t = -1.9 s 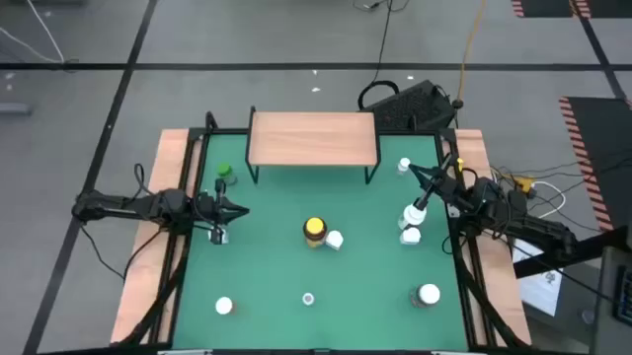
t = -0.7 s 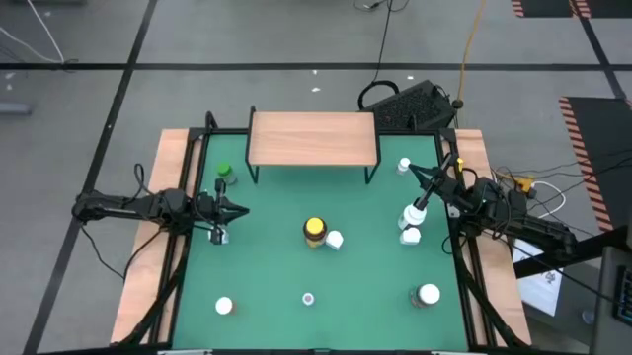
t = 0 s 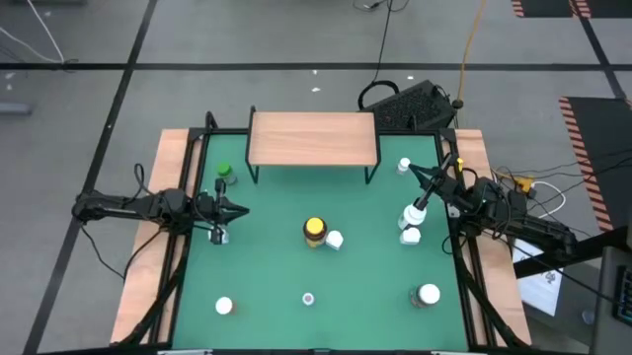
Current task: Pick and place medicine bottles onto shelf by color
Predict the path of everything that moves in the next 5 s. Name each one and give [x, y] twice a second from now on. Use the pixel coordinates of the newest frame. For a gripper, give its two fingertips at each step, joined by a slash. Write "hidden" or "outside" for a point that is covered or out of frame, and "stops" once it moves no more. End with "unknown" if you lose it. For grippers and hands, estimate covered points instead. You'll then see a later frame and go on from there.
robot's left gripper: [250, 211]/[250, 213] [250, 211]/[250, 213] [250, 211]/[250, 213] [250, 210]/[250, 212] [247, 191]/[248, 193] [228, 163]/[231, 166] [216, 157]/[228, 164] [215, 156]/[232, 166] [213, 157]/[229, 167] [213, 159]/[229, 170] [216, 162]/[229, 171]
robot's right gripper: [408, 167]/[408, 167] [408, 167]/[408, 167] [410, 163]/[410, 163] [413, 160]/[413, 160] [428, 151]/[428, 151] [404, 176]/[404, 176] [401, 186]/[401, 184] [396, 187]/[395, 177] stops

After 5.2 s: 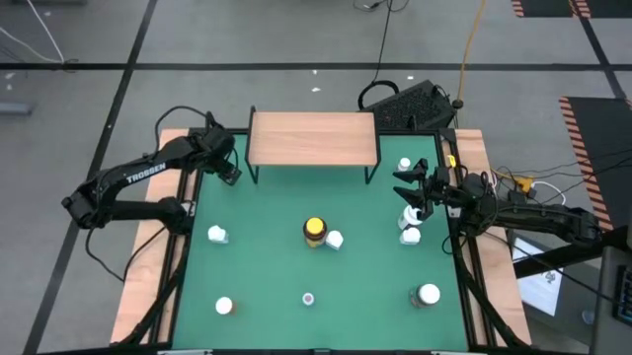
robot's left gripper: [217, 163]/[227, 170] [212, 146]/[222, 152] [228, 85]/[241, 92] [253, 92]/[263, 100] [255, 98]/[265, 106] [254, 98]/[267, 107] [243, 98]/[255, 110] [225, 193]/[234, 206] [212, 217]/[218, 231] [213, 224]/[217, 239] [212, 227]/[215, 240]

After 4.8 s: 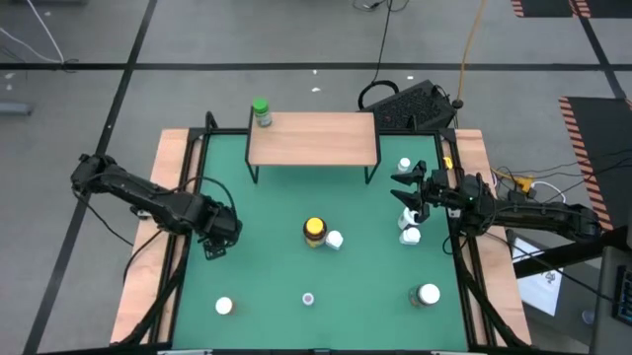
square white bottle: hidden hidden [245, 180] [260, 139] hidden hidden [264, 130] stops
robot's left gripper: [212, 225]/[216, 240] [219, 228]/[222, 237] [230, 186]/[235, 196] [255, 130]/[260, 140] [251, 125]/[257, 135] [250, 123]/[258, 136] [241, 126]/[250, 141] [247, 225]/[249, 242] [227, 285]/[231, 303] [219, 299]/[225, 317] [220, 292]/[227, 309]

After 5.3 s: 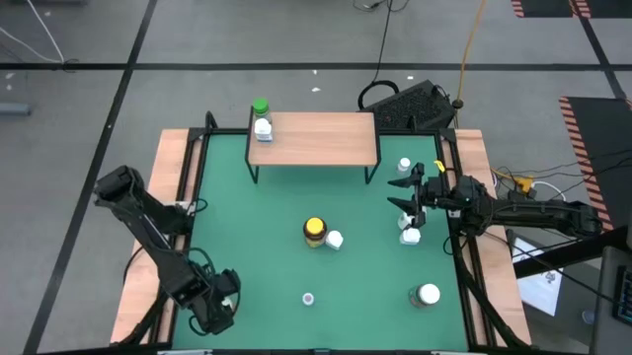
orange bottle with white cap: [225, 306] [226, 306] hidden hidden hidden [260, 151] stops
robot's left gripper: [222, 295]/[228, 312] [226, 301]/[232, 319] [225, 295]/[229, 308] [238, 249]/[242, 261] [249, 172]/[258, 182] [252, 145]/[263, 153] [253, 143]/[265, 152] [252, 142]/[264, 151] [255, 143]/[267, 156] [310, 200]/[315, 216] [312, 206]/[318, 223]
robot's right gripper: [387, 200]/[388, 185] [389, 198]/[389, 184] [389, 199]/[389, 184] [387, 203]/[386, 189] [386, 206]/[385, 193] [386, 205]/[385, 192] [385, 206]/[385, 193] [385, 209]/[385, 195] [385, 222]/[383, 207] [375, 225]/[373, 210] [374, 224]/[373, 209]

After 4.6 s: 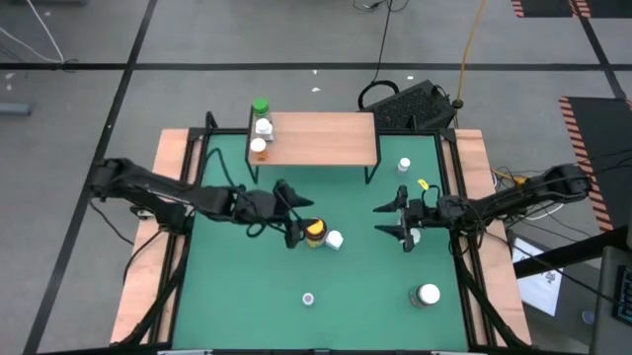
robot's left gripper: [314, 202]/[319, 219] [312, 206]/[318, 224] [317, 213]/[321, 238] [318, 212]/[322, 232] [315, 208]/[317, 221] [319, 215]/[324, 238] [319, 219]/[323, 234] [319, 220]/[323, 239] [319, 219]/[323, 237] [321, 220]/[325, 239] [317, 213]/[320, 228]

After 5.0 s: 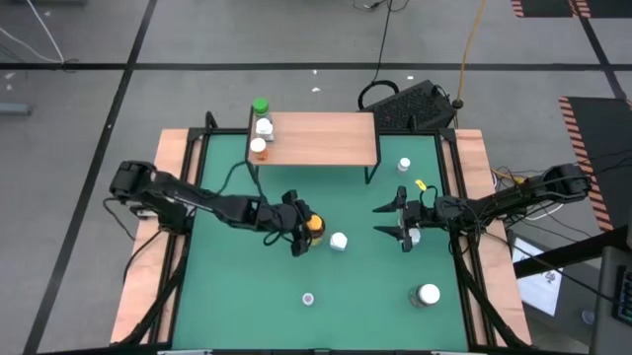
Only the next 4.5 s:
brown bottle with yellow cap: [314, 230] [308, 152] [292, 114] stops
robot's left gripper: [317, 213]/[320, 228] [309, 133]/[314, 149] [289, 88]/[296, 100] [291, 92]/[297, 105] [285, 93]/[293, 108] [287, 102]/[294, 119] [342, 208]/[340, 228] [347, 228]/[342, 246] [344, 230]/[340, 247] [341, 233]/[339, 244]

